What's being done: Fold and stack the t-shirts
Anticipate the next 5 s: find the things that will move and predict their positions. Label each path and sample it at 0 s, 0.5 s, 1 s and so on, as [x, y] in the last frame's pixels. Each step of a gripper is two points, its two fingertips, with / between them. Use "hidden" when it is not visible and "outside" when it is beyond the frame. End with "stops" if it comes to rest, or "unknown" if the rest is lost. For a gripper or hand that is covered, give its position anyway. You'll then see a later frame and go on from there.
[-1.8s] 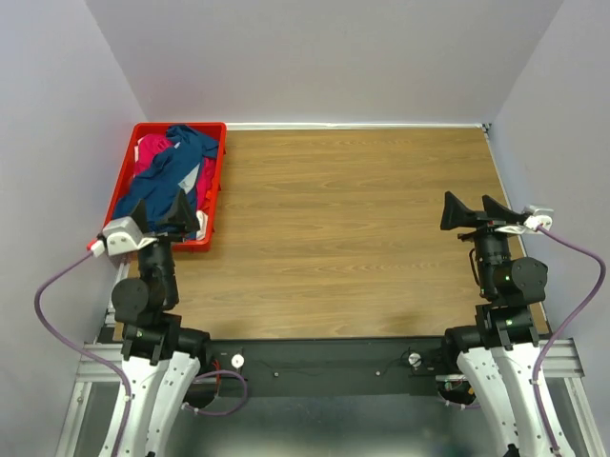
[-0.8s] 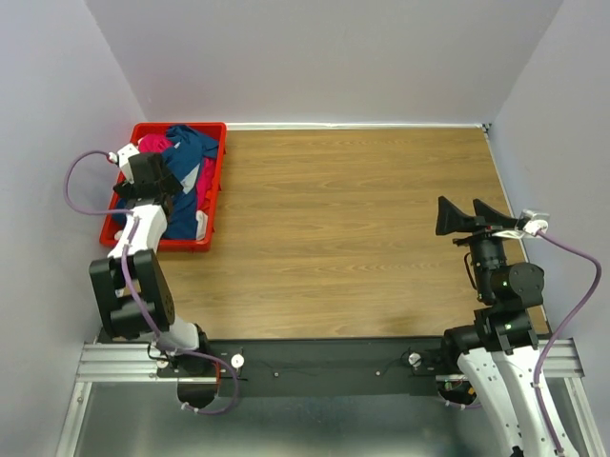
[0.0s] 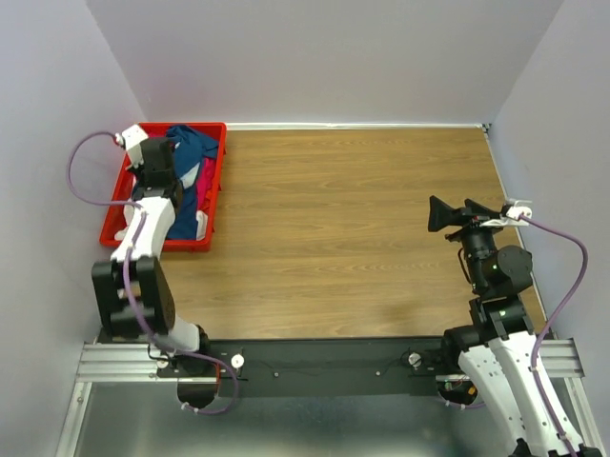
dark blue t-shirt: [176, 182] [232, 153] [331, 221] [351, 234] [351, 234] [351, 234] [358, 224] [379, 216] [394, 225] [389, 221] [355, 218]
robot's left gripper: [152, 176]/[152, 176] [257, 76]/[257, 76] [364, 173]/[396, 190] [231, 191]/[260, 186] [200, 196]/[230, 189] [200, 197]/[230, 190] [202, 196]/[232, 190] [219, 197]/[247, 195] [247, 203]/[274, 205] [278, 216]/[304, 223] [279, 219]/[305, 224]
robot's right gripper: [433, 195]/[464, 198] [432, 191]/[463, 193] [441, 187]/[474, 191] [354, 204]/[381, 197] [316, 252]/[327, 241] [309, 258]/[318, 249] [319, 238]/[319, 238] [431, 123]/[456, 126] [367, 223]/[390, 221] [375, 252]/[384, 252] [313, 201]/[324, 200]

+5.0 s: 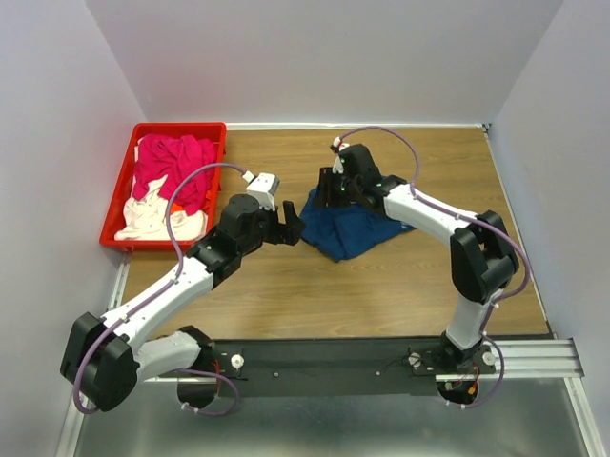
dark blue t-shirt: [355, 218] [356, 215] [357, 212] [357, 212] [358, 212] [360, 213] [368, 219] [371, 223] [368, 221] [357, 166] [351, 160]
robot's left gripper: [280, 218]/[305, 224] [275, 223]/[302, 224] [278, 217]/[304, 217] [276, 216]/[303, 215] [275, 217]/[301, 217] [278, 216]/[304, 216] [300, 214]/[326, 215] [288, 226]/[312, 225] [295, 228]/[311, 227] [261, 126]/[261, 126] [213, 90]/[213, 90]
robot's right gripper: [313, 203]/[324, 202] [374, 205]/[387, 207] [357, 208]/[366, 209] [330, 222]/[339, 221] [336, 225]/[336, 225] [363, 225]/[363, 225] [386, 266]/[386, 266] [396, 258]/[396, 258] [399, 256]/[399, 256] [429, 184]/[429, 184] [484, 107]/[484, 107]

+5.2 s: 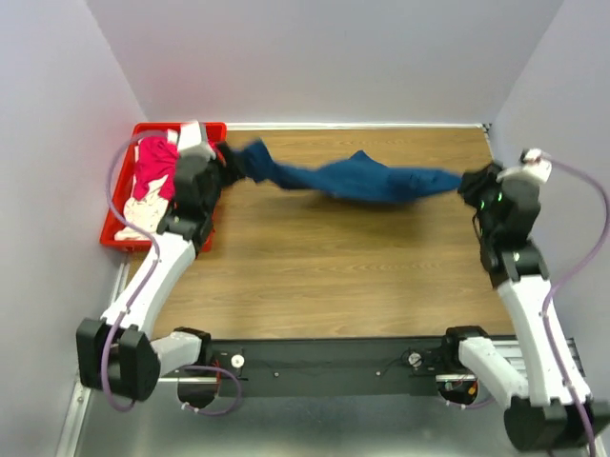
dark blue t-shirt: [351, 179] [354, 200] [355, 204] [355, 204] [355, 204] [359, 206] [368, 223] [371, 230] stops
robot's left gripper: [219, 162]/[241, 156] [224, 198]/[248, 191] [236, 206]/[262, 201] [228, 202]/[256, 199] [227, 201]/[255, 198] [225, 201]/[254, 197] [225, 201]/[253, 197] [222, 202]/[250, 199] [219, 203]/[248, 200] [218, 203]/[247, 200] [213, 202]/[241, 197]
robot's right gripper: [466, 172]/[477, 178] [413, 212]/[429, 219] [396, 230]/[414, 235] [403, 227]/[415, 230] [413, 230]/[413, 230] [441, 223]/[441, 223] [431, 261]/[440, 268] [352, 224]/[361, 225] [301, 197]/[307, 196] [292, 199]/[292, 199] [276, 227]/[276, 227]

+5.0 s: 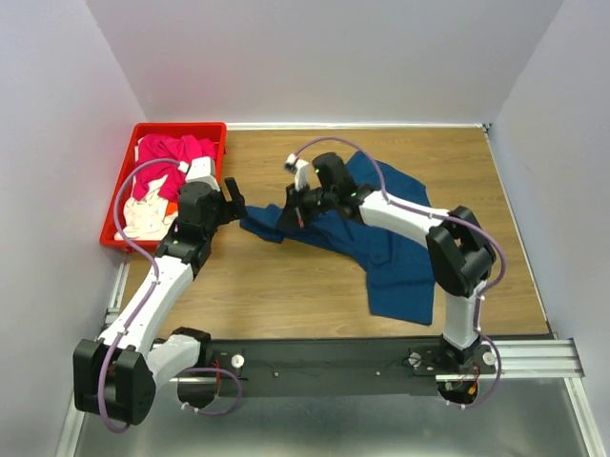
dark blue t-shirt: [372, 231] [358, 238] [358, 238] [358, 238] [363, 237] [377, 223] [379, 215] [379, 215] [379, 215] [374, 216] [364, 218]
robot's left gripper: [213, 202]/[241, 197] [206, 200]/[235, 193] [227, 207]/[254, 203] [264, 235]/[289, 237] [262, 254]/[278, 252] [269, 201]/[280, 198] [276, 201]/[301, 201] [286, 232]/[299, 234] [291, 233]/[304, 236] [276, 235]/[277, 236] [239, 246]/[247, 243]
robot's right gripper: [276, 228]/[276, 228] [275, 302]/[278, 297] [346, 216]/[361, 213] [374, 237]/[389, 238] [388, 232]/[403, 236] [402, 213]/[414, 221] [386, 201]/[402, 206] [378, 234]/[395, 237] [379, 240]/[396, 244] [381, 242]/[398, 245] [384, 242]/[401, 246]

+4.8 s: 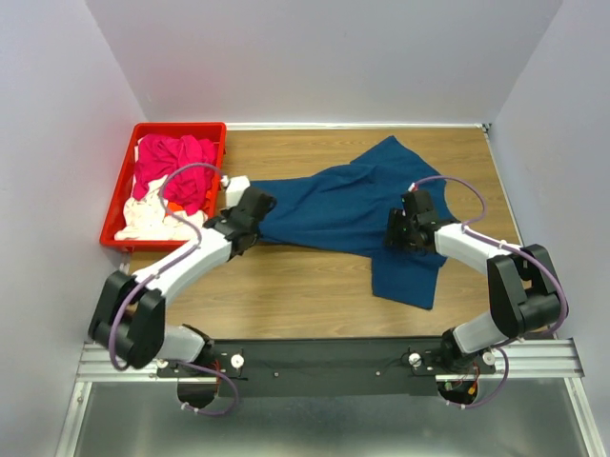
robot's left gripper: [246, 232]/[246, 232] [233, 247]/[254, 237] [237, 253]/[252, 243] [235, 260]/[250, 249] [236, 260]/[247, 253] [241, 261]/[253, 255] [253, 268]/[266, 263] [258, 262]/[258, 262] [232, 230]/[237, 229] [222, 229]/[246, 223] [230, 249]/[250, 242]
robot's right gripper: [384, 242]/[401, 246] [384, 240]/[401, 244] [399, 238]/[415, 245] [398, 227]/[413, 235] [381, 222]/[395, 230] [398, 211]/[410, 221] [397, 211]/[410, 220] [398, 211]/[411, 220] [410, 206]/[425, 215] [404, 232]/[415, 237] [430, 239]/[440, 247]

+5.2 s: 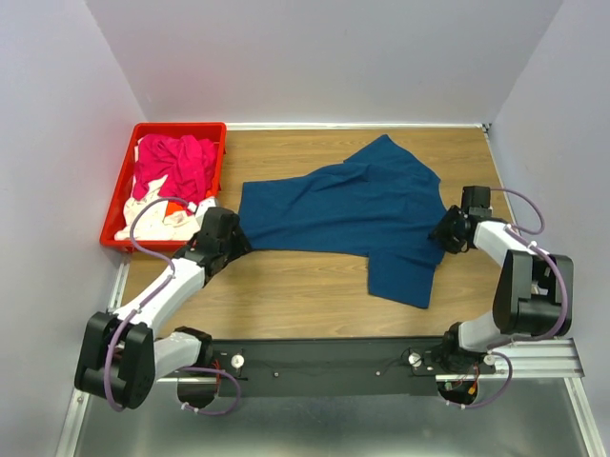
robot's left gripper: [227, 252]/[246, 243] [228, 250]/[246, 240] [234, 254]/[246, 247] [235, 265]/[246, 257] [237, 264]/[249, 256] [241, 264]/[254, 256] [242, 263]/[250, 258] [245, 259]/[245, 259] [239, 247]/[239, 247] [242, 216]/[242, 216] [242, 212]/[242, 212]
robot's right gripper: [429, 237]/[438, 245] [417, 241]/[427, 247] [425, 235]/[433, 243] [431, 233]/[439, 241] [431, 232]/[439, 240] [429, 232]/[437, 240] [429, 233]/[436, 241] [424, 233]/[432, 240] [414, 229]/[422, 236] [432, 202]/[441, 209] [435, 236]/[444, 242]

